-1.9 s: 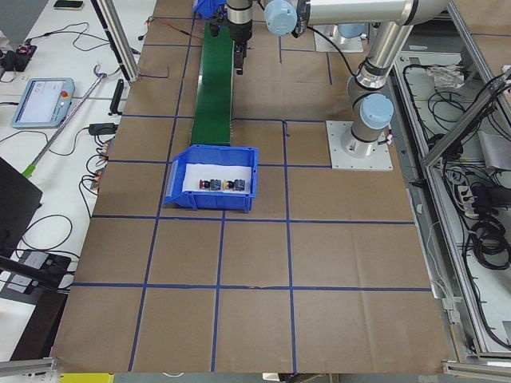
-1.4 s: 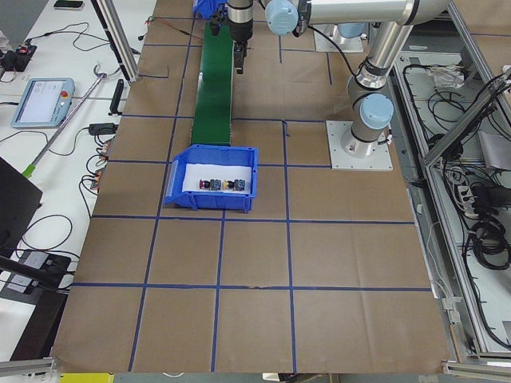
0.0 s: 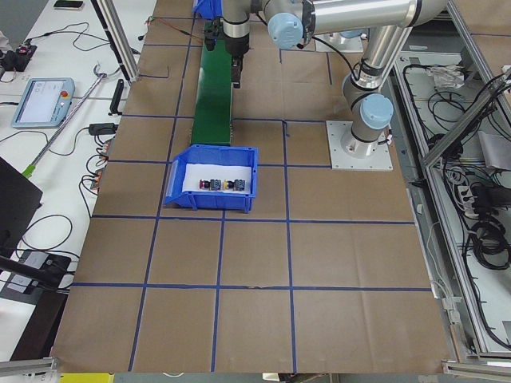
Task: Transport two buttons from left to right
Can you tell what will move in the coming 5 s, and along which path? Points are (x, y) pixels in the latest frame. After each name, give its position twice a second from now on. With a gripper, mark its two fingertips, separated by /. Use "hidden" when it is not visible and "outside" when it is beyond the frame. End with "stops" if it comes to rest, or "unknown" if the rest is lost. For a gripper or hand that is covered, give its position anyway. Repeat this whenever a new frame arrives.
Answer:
yellow push button: (234, 185) (234, 185) (234, 185) (234, 185) (234, 185) (234, 185) (233, 185) (233, 184) (228, 174) (219, 154) (212, 132)
robot's left gripper: (237, 90)/(239, 72) (243, 134)/(246, 113) (243, 165)/(247, 143) (241, 178)/(244, 157) (238, 188)/(241, 167) (234, 192)/(238, 172) (234, 193)/(237, 174) (235, 192)/(237, 177) (230, 187)/(232, 178) (226, 174)/(228, 164) (214, 145)/(216, 136)

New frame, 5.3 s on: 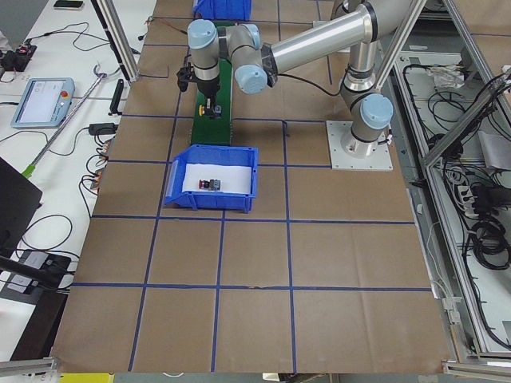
yellow push button: (210, 111) (209, 109) (210, 109) (211, 111) (212, 108) (212, 104) (212, 100) (212, 96) (213, 93) (213, 89) (213, 86)
robot's left gripper: (212, 123)/(213, 115) (212, 112)/(212, 104) (213, 115)/(214, 109) (213, 115)/(214, 109) (205, 111)/(206, 96) (201, 105)/(202, 89) (201, 136)/(204, 117) (211, 169)/(215, 147) (209, 180)/(212, 160) (210, 189)/(214, 169) (213, 191)/(216, 171)

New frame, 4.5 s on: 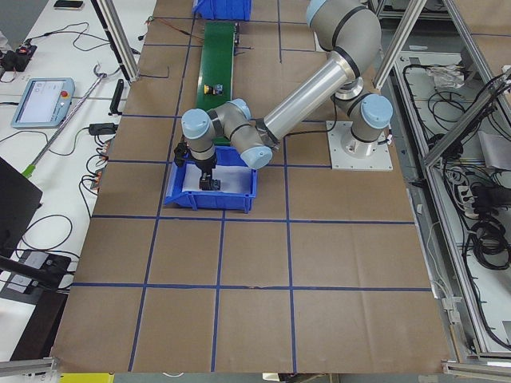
yellow push button: (213, 89) (213, 86) (213, 82) (214, 79) (214, 77) (214, 73) (215, 70) hidden hidden hidden hidden
red push button: (210, 184) (210, 184) (210, 184) (209, 181) (208, 171) (208, 146) (208, 120) (212, 113) (212, 118) stops
robot's left gripper: (210, 188)/(213, 168) (213, 190)/(216, 171) (210, 193)/(213, 175) (209, 188)/(210, 179) (207, 177)/(209, 168) (207, 158)/(208, 148) (209, 125)/(209, 117) (214, 118)/(214, 110) (213, 124)/(212, 117) (213, 129)/(212, 122) (209, 130)/(208, 116)
robot's right gripper: outside outside outside outside outside outside (238, 4)/outside (230, 10)/outside (225, 15)/(228, 5) (224, 17)/(226, 7) (223, 20)/(225, 10)

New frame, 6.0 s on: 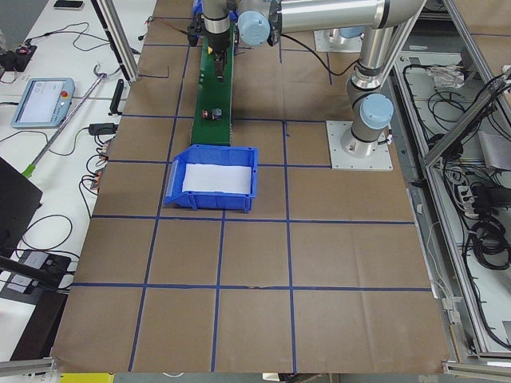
yellow push button: (216, 51) (216, 48) (217, 45) (217, 42) (217, 40) hidden hidden hidden hidden hidden hidden
red push button: (212, 114) (212, 111) (213, 107) (213, 103) (213, 100) (213, 96) (213, 93) (214, 90) (214, 87) (214, 84) (215, 81)
robot's left gripper: (219, 84)/(221, 68) (232, 75)/(235, 59) stops
robot's right gripper: (218, 26)/(221, 17) (217, 29)/(220, 20) (218, 35)/(221, 25) (219, 40)/(221, 30) (219, 44)/(221, 34) (219, 36)/(219, 31) outside outside outside outside (238, 4)/outside

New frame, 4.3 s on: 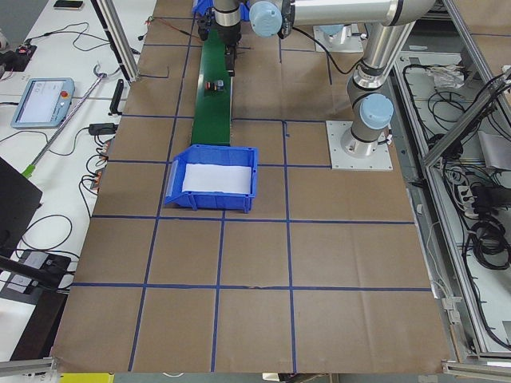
red push button: (214, 85) (214, 82) (215, 79) (215, 76) (215, 74) (215, 71) (216, 68) (216, 65) (216, 62) (216, 58) (216, 55)
robot's right gripper: outside (238, 4)/outside (238, 4)/outside outside outside outside outside outside outside outside (224, 12)/(227, 2)

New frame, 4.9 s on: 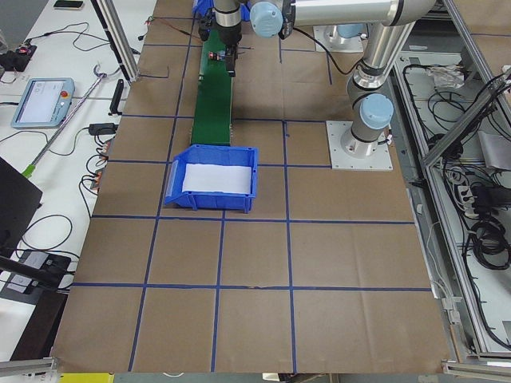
red push button: (216, 56) (217, 53) (217, 50) (217, 47) (218, 44) (218, 41) hidden hidden hidden hidden hidden
robot's right gripper: (225, 9)/outside (220, 23)/(224, 13) (219, 29)/(223, 18) (218, 32)/(222, 22) (218, 36)/(222, 26) (219, 39)/(223, 29) (220, 44)/(223, 35) (221, 41)/(222, 36) (214, 7)/(215, 2) outside outside

